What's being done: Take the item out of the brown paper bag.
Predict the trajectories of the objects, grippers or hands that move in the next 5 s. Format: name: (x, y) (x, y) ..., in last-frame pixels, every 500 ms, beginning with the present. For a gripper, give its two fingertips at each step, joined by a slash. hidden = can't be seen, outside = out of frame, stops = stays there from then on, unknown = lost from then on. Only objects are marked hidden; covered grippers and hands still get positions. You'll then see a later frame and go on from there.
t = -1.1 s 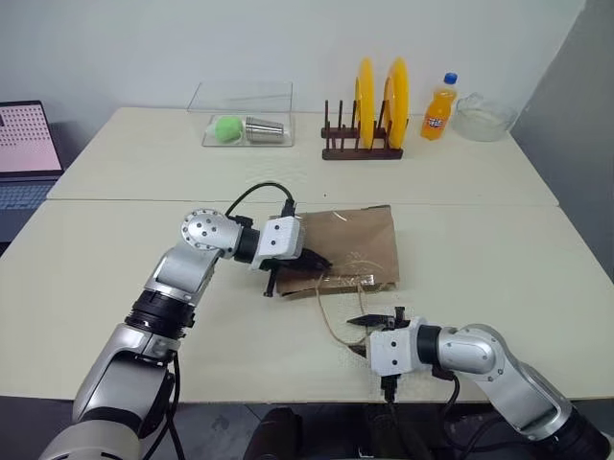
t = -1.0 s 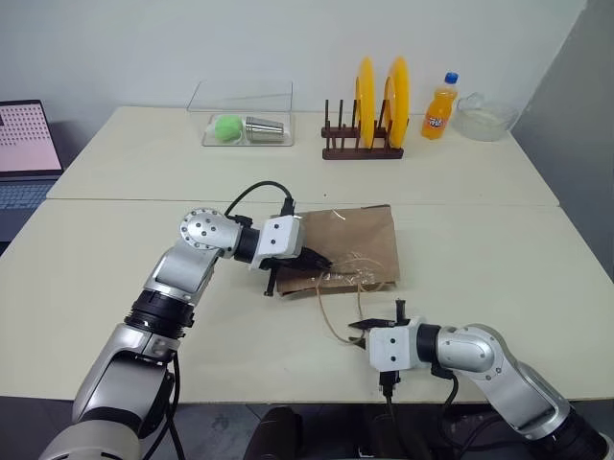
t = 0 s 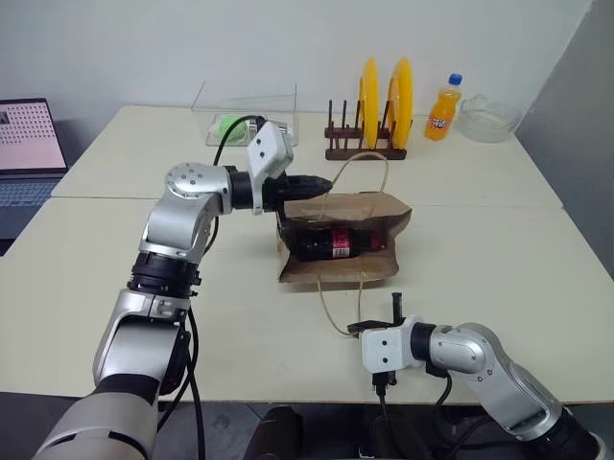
brown paper bag: (342, 239) (343, 241) (340, 240) (341, 239) (340, 241) (339, 244) (333, 240) (327, 232) (333, 227) (329, 226) (324, 224)
cola bottle with red label: (335, 243) (339, 247) (335, 245) (335, 243) (334, 245) (335, 250) (334, 252) (338, 236) (429, 176) (449, 222) (469, 267)
left gripper: (333, 183)/(332, 187) (340, 198)/(338, 202) (340, 192)/(338, 196) (338, 182)/(337, 186) (338, 181)/(336, 185) (337, 179)/(335, 183) (333, 181)/(331, 184) (329, 183)/(327, 187) (328, 185)/(326, 189) (326, 183)/(324, 186) (323, 180)/(321, 184)
right gripper: (347, 327)/(349, 333) (356, 323)/(353, 354) (351, 249)/(345, 284) (330, 238)/(327, 263) (324, 238)/(321, 263) (323, 240)/(321, 266) (321, 238)/(319, 267) (329, 215)/(326, 254) (426, 151)/(411, 201) (446, 189)/(436, 236) (465, 226)/(460, 270)

